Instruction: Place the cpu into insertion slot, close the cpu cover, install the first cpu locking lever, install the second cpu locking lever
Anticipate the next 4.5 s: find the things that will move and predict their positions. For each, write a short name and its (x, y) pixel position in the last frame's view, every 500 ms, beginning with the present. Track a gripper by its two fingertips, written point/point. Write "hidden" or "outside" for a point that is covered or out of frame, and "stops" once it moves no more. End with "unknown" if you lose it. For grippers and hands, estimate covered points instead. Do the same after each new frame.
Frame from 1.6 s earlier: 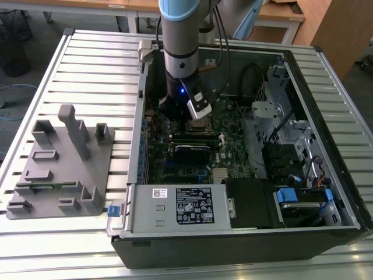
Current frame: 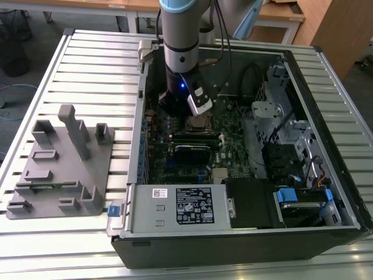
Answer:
black robot gripper: (181, 128)/(183, 128) (181, 125)/(183, 125) (183, 124)/(185, 124) (186, 125)/(188, 125) (189, 125)/(191, 125) (192, 126)/(195, 126) (195, 125)/(197, 125) (196, 123)/(198, 123) stops

